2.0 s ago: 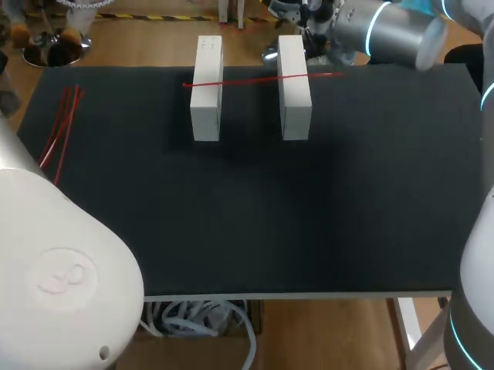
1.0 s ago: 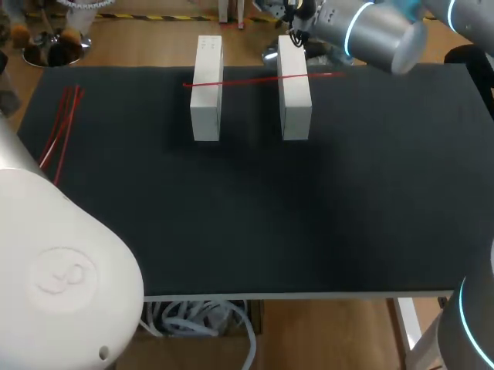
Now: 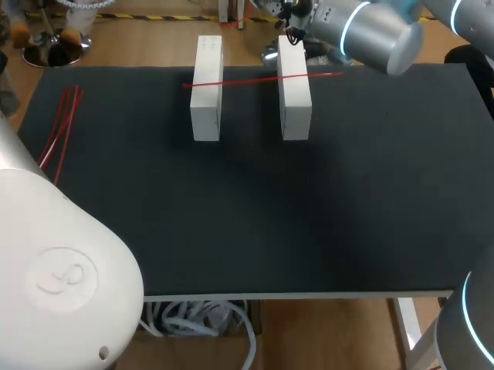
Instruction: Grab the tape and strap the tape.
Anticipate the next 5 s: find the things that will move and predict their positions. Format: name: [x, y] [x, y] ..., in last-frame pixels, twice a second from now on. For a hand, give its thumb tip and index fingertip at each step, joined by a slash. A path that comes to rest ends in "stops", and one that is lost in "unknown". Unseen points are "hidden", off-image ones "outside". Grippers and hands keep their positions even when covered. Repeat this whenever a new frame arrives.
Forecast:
red zip tie: [233, 14] [232, 13] [232, 12] [231, 13] [230, 13] [230, 12] [228, 11] [224, 9] [220, 7] stops

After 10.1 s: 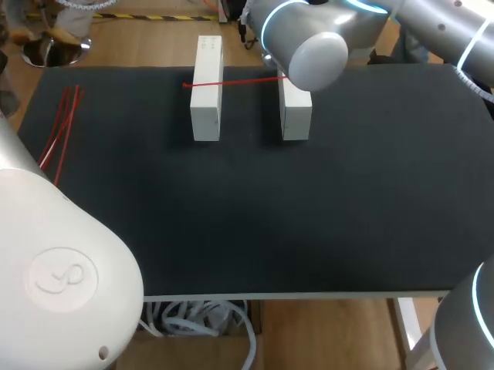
right robot hand: outside outside outside outside outside outside outside [211, 8]/[211, 1] [211, 12]/[208, 3] [211, 17]/[205, 8] [234, 30]/[228, 20]

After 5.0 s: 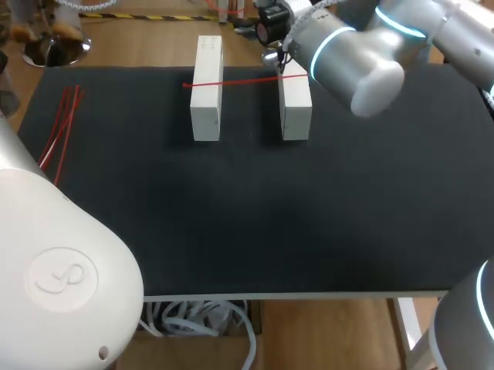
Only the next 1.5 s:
red zip tie: [224, 5] [224, 5] [212, 5] [202, 5]
right robot hand: [234, 30]/[228, 20] [240, 38]/[233, 28] stops

